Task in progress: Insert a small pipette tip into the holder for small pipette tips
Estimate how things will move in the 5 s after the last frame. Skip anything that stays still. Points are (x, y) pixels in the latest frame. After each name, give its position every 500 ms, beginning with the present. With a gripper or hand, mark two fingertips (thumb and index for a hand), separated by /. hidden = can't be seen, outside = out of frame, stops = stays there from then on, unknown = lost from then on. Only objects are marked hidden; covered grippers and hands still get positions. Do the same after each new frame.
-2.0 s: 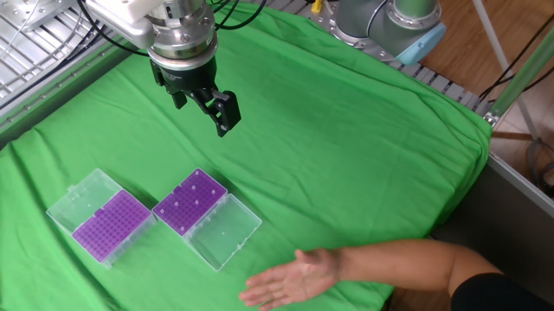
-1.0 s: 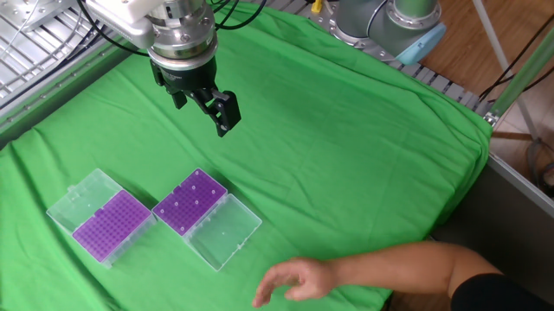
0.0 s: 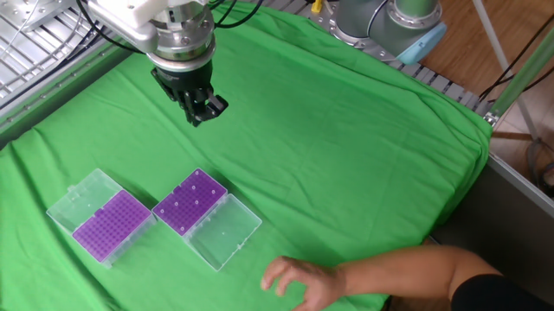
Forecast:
human hand: (293, 309)/(263, 288) (280, 308)/(280, 296) (271, 299)/(274, 289) (265, 291)/(270, 283) (256, 288)/(255, 286) (250, 284)/(250, 281) (249, 275)/(244, 268) (248, 261)/(237, 249) (248, 258)/(236, 245) stops
gripper: (197, 119)/(197, 119) (197, 128)/(196, 128) (199, 146)/(198, 145) (198, 148)/(198, 148) (197, 148)/(196, 147) (205, 147)/(199, 143) (204, 162)/(194, 156) (200, 169)/(190, 164) stops

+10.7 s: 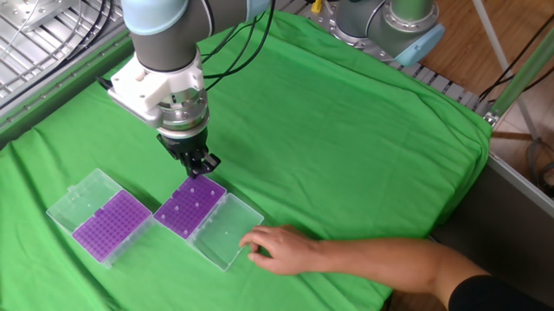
purple tip box with clear lid and several tips: (209, 219) (209, 219) (209, 220) (209, 228) (209, 236) stops
purple tip holder with clear lid: (101, 217) (101, 217) (101, 217) (101, 217) (101, 217) (101, 217) (110, 210) (124, 199) (132, 194) stops
small clear pipette tip: (195, 177) (195, 172) (192, 166) (197, 160) (198, 158) (178, 170) (169, 185) (163, 190) (149, 187) (142, 182) (144, 180)
small clear pipette tip: (212, 194) (214, 193) (214, 193) (214, 201) (214, 209) (214, 209) (214, 209) (214, 209) (214, 209) hidden hidden
human hand: (249, 256)/(240, 244) (249, 256)/(240, 245) (249, 257)/(240, 246) (248, 266)/(239, 256) (222, 280)/(214, 270) (106, 298)/(103, 278) (100, 289)/(91, 261) (120, 287)/(111, 253) (127, 283)/(118, 248) (174, 252)/(163, 224) (207, 224)/(197, 205)
gripper: (195, 174)/(194, 174) (196, 167)/(196, 167) (193, 158)/(192, 158) (199, 151)/(199, 150) (202, 148)/(201, 148) (177, 165)/(176, 164) (169, 181)/(168, 181) (168, 183)/(168, 183) (147, 180)/(147, 180) (143, 175)/(142, 174) (145, 171)/(144, 171)

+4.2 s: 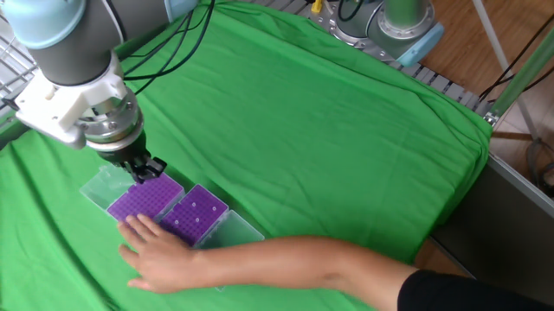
human hand: (129, 282)/(119, 249) (204, 232)/(192, 208) (210, 218)/(201, 202) (215, 205)/(209, 196) (219, 194)/(216, 192) (219, 195)/(216, 192) (219, 195)/(216, 192) (221, 195)/(218, 192) (224, 195)/(222, 192) (227, 194)/(225, 192) (232, 207)/(229, 204)
gripper: (143, 178)/(143, 178) (144, 172)/(143, 172) (146, 172)/(146, 171) (148, 173)/(148, 173) (148, 175)/(148, 175) (148, 177)/(148, 177) (151, 179)/(144, 176) (155, 179)/(142, 174) (158, 179)/(145, 174) (173, 185)/(161, 179) (194, 198)/(183, 190)

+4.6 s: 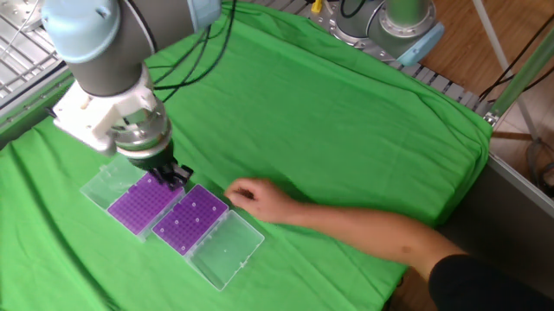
purple tip box with clear lid and several tips: (209, 236) (201, 235) (193, 235) (187, 234) stops
purple tip holder with clear lid: (133, 193) (128, 191) (123, 189) (118, 187) stops
small clear pipette tip: (214, 209) (206, 208) (198, 208) (192, 207) stops
human hand: (228, 194)/(226, 192) (233, 210)/(229, 208) (238, 225)/(233, 223) (241, 237)/(235, 236) (241, 236)/(234, 234) (240, 234)/(232, 233) stops
gripper: (175, 187)/(164, 180) (196, 199)/(185, 191) (199, 203)/(189, 195) (192, 206)/(182, 199) (190, 205)/(180, 198) (194, 205)/(185, 199) (194, 206)/(186, 200) (194, 207)/(186, 201) (193, 208)/(187, 203) stops

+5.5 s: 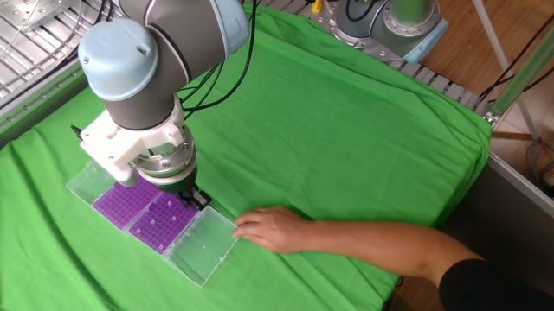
gripper: (189, 203)/(189, 203) (194, 204)/(188, 199) (196, 205)/(188, 199) (195, 207)/(187, 201) (195, 209)/(187, 203) (194, 209)/(189, 205) (192, 207)/(191, 206) (191, 204)/(191, 203) (192, 201)/(192, 200) (191, 196)/(190, 195) (183, 191)/(182, 190)

